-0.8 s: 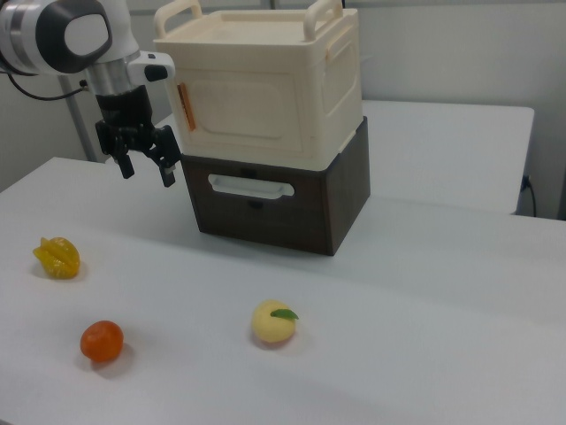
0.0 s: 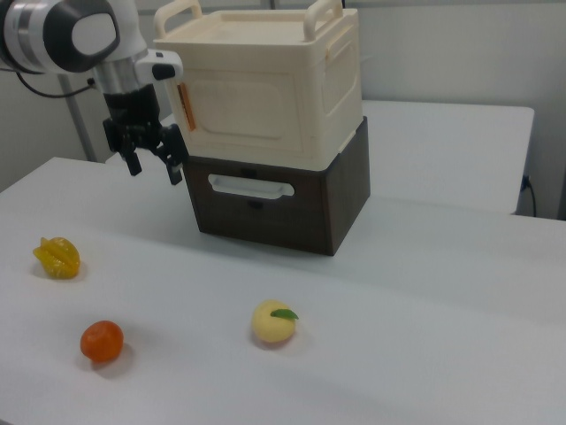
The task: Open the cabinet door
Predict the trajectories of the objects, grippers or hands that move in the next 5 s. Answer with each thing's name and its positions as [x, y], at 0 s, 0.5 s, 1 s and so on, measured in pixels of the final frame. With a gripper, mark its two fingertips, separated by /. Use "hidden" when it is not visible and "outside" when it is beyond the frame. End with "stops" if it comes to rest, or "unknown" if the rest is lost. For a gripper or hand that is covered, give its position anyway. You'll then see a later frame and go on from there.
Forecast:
cream cabinet door with orange handle: [239, 112] [239, 112] [239, 112] [239, 112] [239, 112] [239, 112] [238, 113] [235, 115] [232, 117] [230, 121] [228, 125]
gripper: [176, 183]/[139, 175] [186, 139]/[149, 134] [183, 115]/[148, 113] [200, 102]/[170, 102] [196, 104]/[178, 104] [193, 105]/[183, 105] [186, 109]/[181, 109] [182, 113]/[177, 113] [176, 121]/[169, 121] [174, 143]/[143, 142] [145, 132]/[109, 131]

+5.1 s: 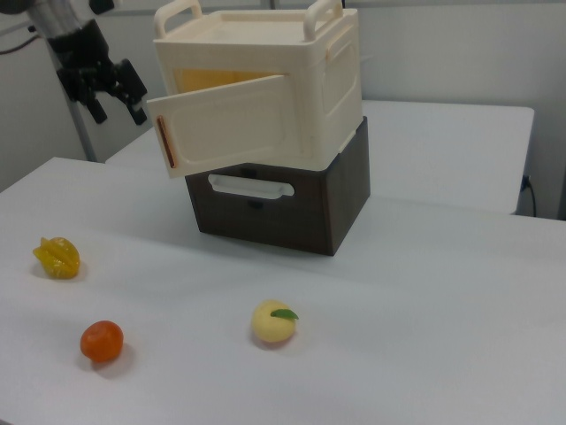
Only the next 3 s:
cream cabinet door with orange handle: [227, 126] [228, 127] [229, 129] [232, 134] [244, 139] [257, 144] [266, 148]
gripper: [142, 123]/[106, 122] [148, 81]/[111, 79] [161, 95]/[124, 93] [165, 121]/[130, 118] [178, 147]/[139, 145] [172, 167]/[132, 164] [172, 189]/[133, 184]

